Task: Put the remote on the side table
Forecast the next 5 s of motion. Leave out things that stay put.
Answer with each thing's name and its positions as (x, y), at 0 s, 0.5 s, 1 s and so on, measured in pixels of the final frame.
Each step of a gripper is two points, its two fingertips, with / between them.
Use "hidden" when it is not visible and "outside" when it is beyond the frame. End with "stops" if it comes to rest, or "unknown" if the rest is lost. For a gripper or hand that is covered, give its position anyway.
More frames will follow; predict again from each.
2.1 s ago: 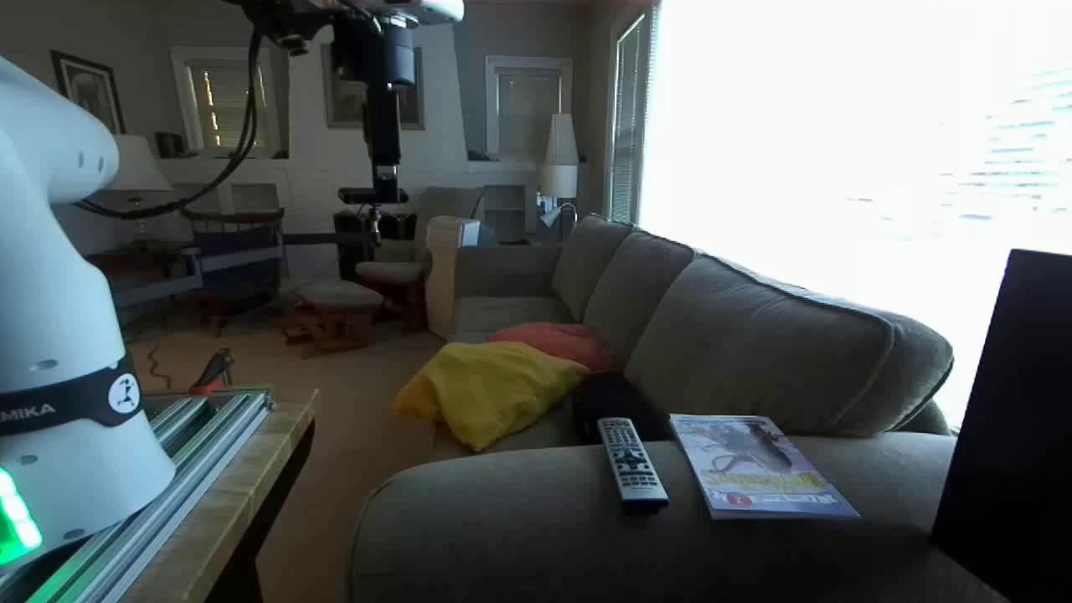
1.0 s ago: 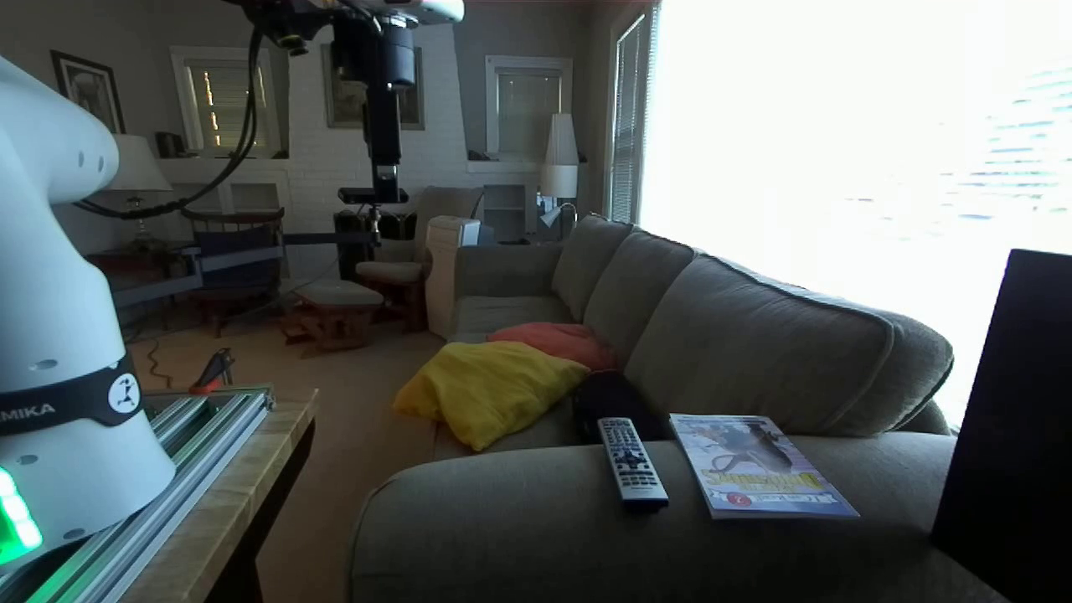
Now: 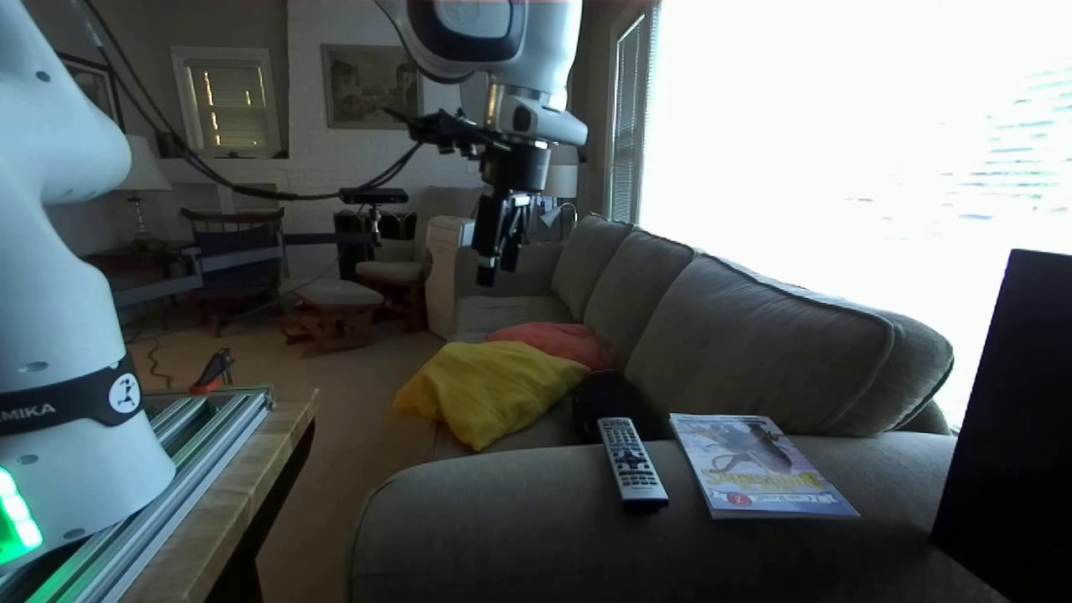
gripper: (486, 284)/(508, 271) (568, 357)/(600, 340) (584, 398)/(631, 384) (591, 437)/(651, 433) (604, 436)/(669, 445) (597, 416)/(658, 433) (592, 406)/(654, 424) (571, 425)/(633, 439) (581, 437)/(644, 443) (581, 430)/(642, 433) (592, 434)/(655, 436)

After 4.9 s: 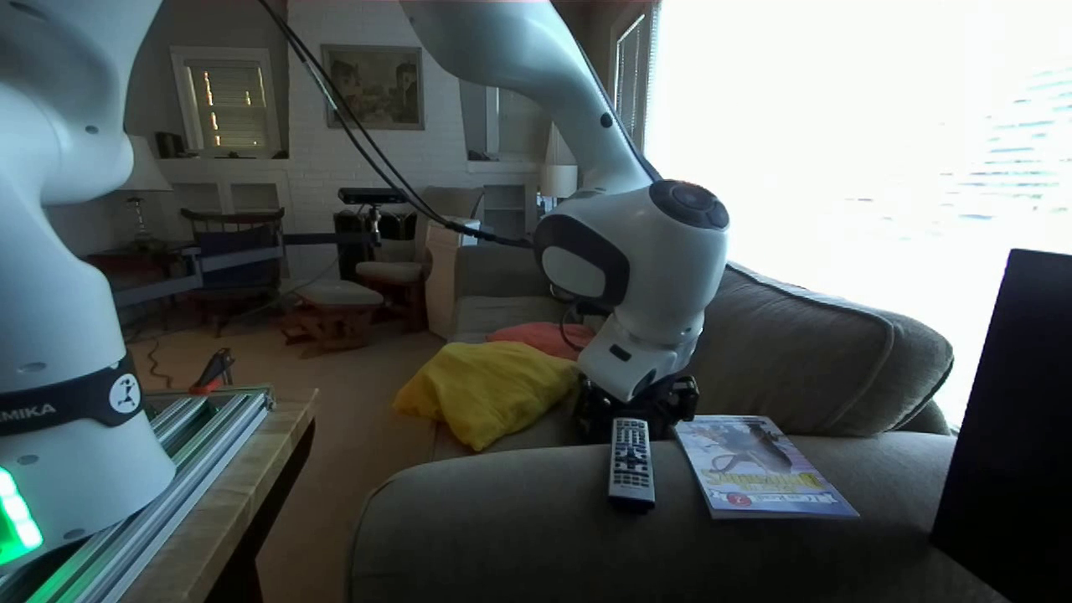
silver remote control: (632, 462) (632, 462) (632, 464) (632, 464) (634, 463) (656, 460) (686, 466) (690, 467) (752, 451) (908, 409) (1025, 379)
gripper: (592, 433)/(655, 435) (588, 449)/(653, 453) (604, 466)/(644, 469) (605, 465)/(645, 469) (605, 465)/(645, 469) (630, 457)/(671, 464) (663, 465)/(709, 475) (662, 467)/(707, 477) (683, 479)/(732, 486) (916, 478)/(983, 461) outside

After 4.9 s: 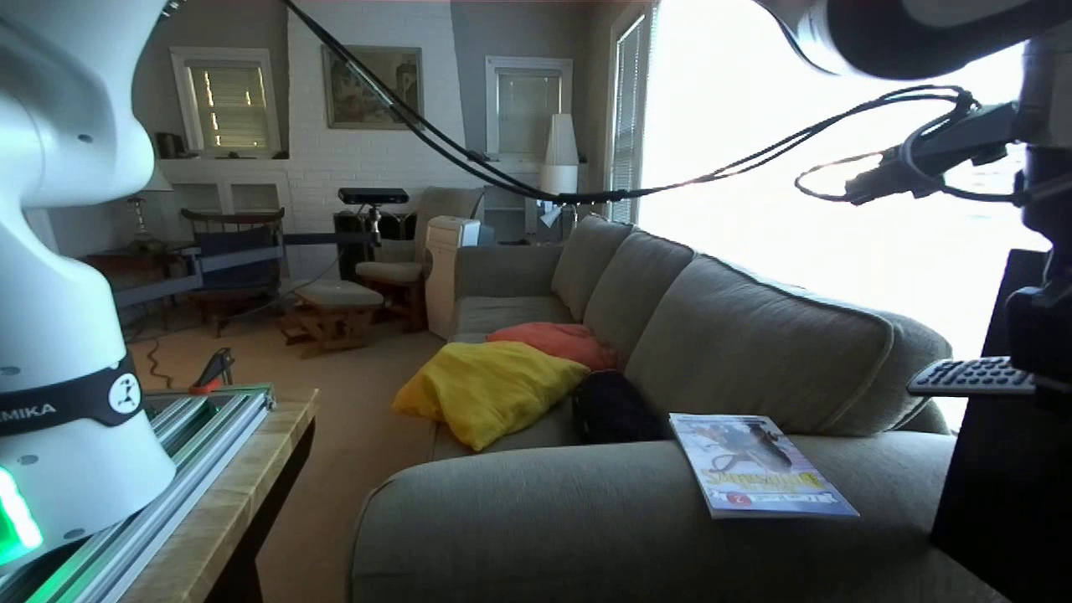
silver remote control: (1022, 379) (1036, 381) (1006, 406) (942, 467) (901, 532) (888, 567) (888, 569) hidden hidden hidden hidden
gripper: (1062, 415)/outside outside (1040, 436)/(1044, 394) (948, 513)/(931, 471) (885, 567)/(852, 526) outside/(868, 561) outside/(848, 580) outside outside outside outside

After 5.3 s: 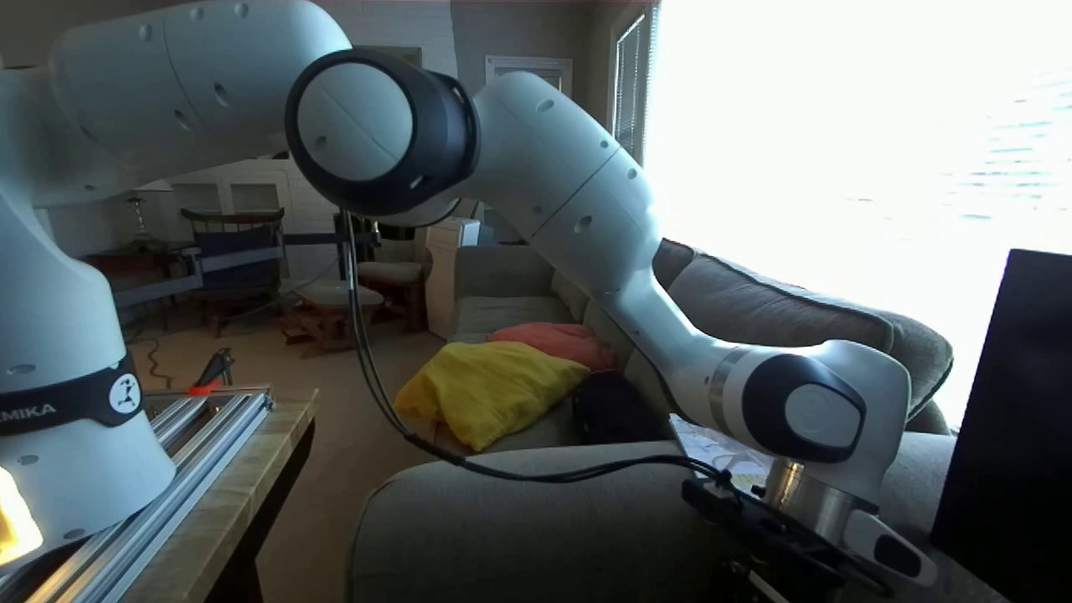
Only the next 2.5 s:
gripper: outside outside (889, 592)/(800, 536) (798, 444)/(734, 415) (728, 379)/(681, 352) (672, 359)/(634, 330)

